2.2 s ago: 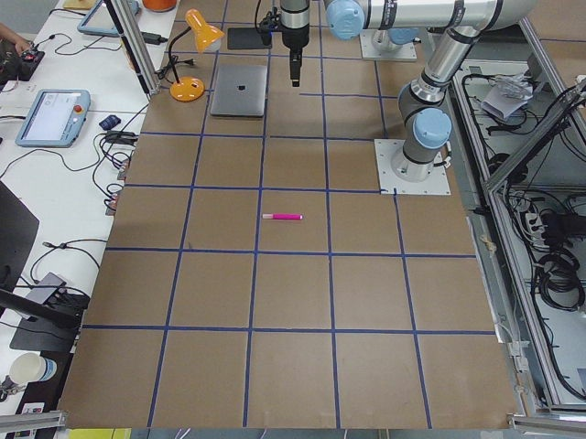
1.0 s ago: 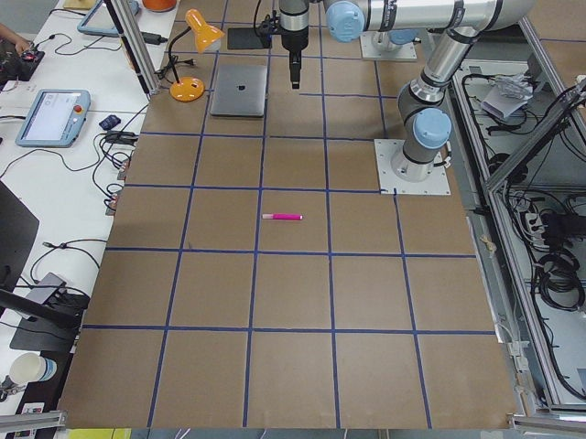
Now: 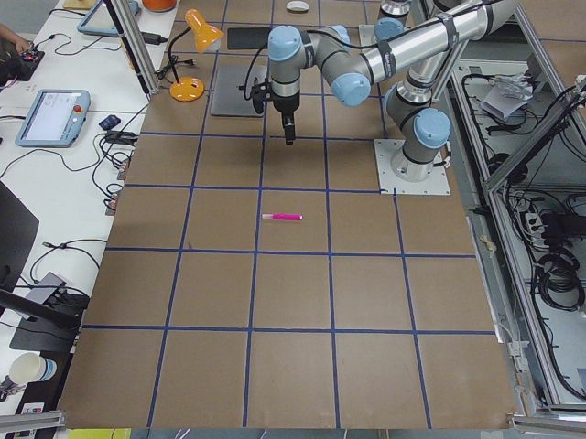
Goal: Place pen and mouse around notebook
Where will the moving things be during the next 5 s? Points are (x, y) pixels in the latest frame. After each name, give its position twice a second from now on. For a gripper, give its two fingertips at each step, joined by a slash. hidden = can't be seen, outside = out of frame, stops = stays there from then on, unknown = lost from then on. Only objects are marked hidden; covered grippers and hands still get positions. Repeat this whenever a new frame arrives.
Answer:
pink pen: (282, 217) (282, 217) (282, 217) (282, 217) (282, 217) (282, 217) (282, 215) (283, 212) (279, 196) (274, 171) (280, 142)
white computer mouse: (298, 6) (298, 6) (298, 6) (298, 6) (298, 6) (298, 6) (288, 5) (269, 4) (256, 12) (248, 26) (249, 30)
right gripper: (289, 145)/(289, 138) (288, 173)/(288, 166) (286, 201)/(286, 193) (285, 215)/(285, 208) (284, 217)/(284, 211) (283, 219)/(283, 214) (283, 219)/(282, 213) (284, 215)/(283, 210) (281, 199)/(278, 194) (277, 172)/(273, 169) (282, 143)/(278, 140)
left gripper: outside outside (297, 5)/(297, 0) (297, 6)/(297, 1) (297, 7)/(297, 2) (297, 9)/(297, 3) (288, 10)/(288, 3) (270, 9)/(270, 2) (257, 17)/(257, 11) (249, 30)/(249, 24) (249, 32)/(249, 25)

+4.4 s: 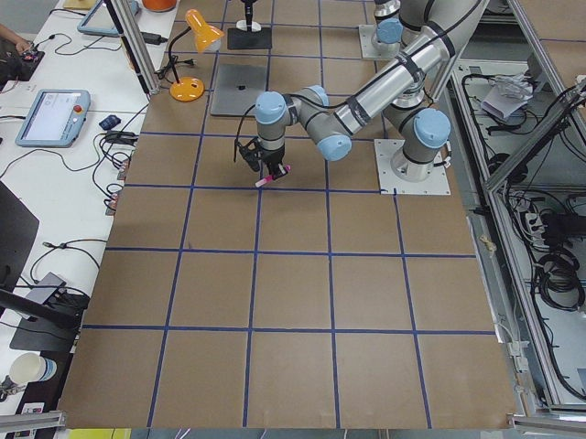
pink pen: (273, 177) (279, 148) (284, 118) (290, 89) stops
right gripper: (276, 178)/(272, 175) (281, 149)/(277, 146) (286, 120)/(283, 117) (292, 90)/(288, 89) (291, 91)/(286, 89) (288, 91)/(282, 89) (281, 89)/(274, 86) (272, 95)/(270, 90) (273, 99)/(274, 93) (284, 100)/(284, 95) (289, 95)/(289, 89)

